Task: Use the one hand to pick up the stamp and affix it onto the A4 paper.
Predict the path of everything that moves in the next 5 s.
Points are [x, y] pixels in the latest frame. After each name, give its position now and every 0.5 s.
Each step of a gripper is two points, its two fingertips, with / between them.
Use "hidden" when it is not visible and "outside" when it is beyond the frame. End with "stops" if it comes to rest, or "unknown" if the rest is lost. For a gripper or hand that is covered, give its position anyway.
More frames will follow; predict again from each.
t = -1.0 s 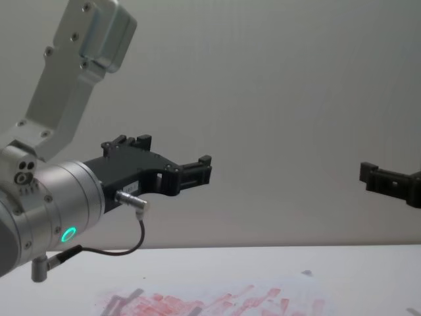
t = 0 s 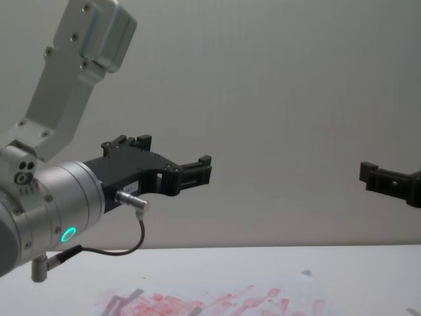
wooden stamp: hidden hidden hidden hidden hidden hidden hidden hidden hidden [401, 256] [346, 257]
right gripper: [363, 172]/[420, 157] [366, 172]/[420, 158] [405, 197]/[420, 182] outside outside outside outside outside outside [389, 251]/[407, 243] [334, 252]/[351, 245]

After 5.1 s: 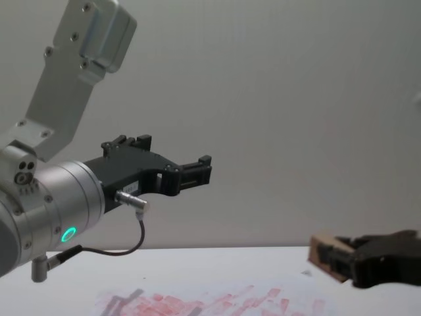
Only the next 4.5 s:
wooden stamp: [332, 257] [294, 313] [283, 315] [281, 282] [324, 209] [389, 217] hidden hidden hidden hidden
right gripper: [320, 253]/[337, 245] [284, 311]/[300, 302] [272, 315]/[288, 315] [270, 280]/[287, 272] [314, 204]/[331, 196] [378, 212]/[397, 205] outside outside outside outside

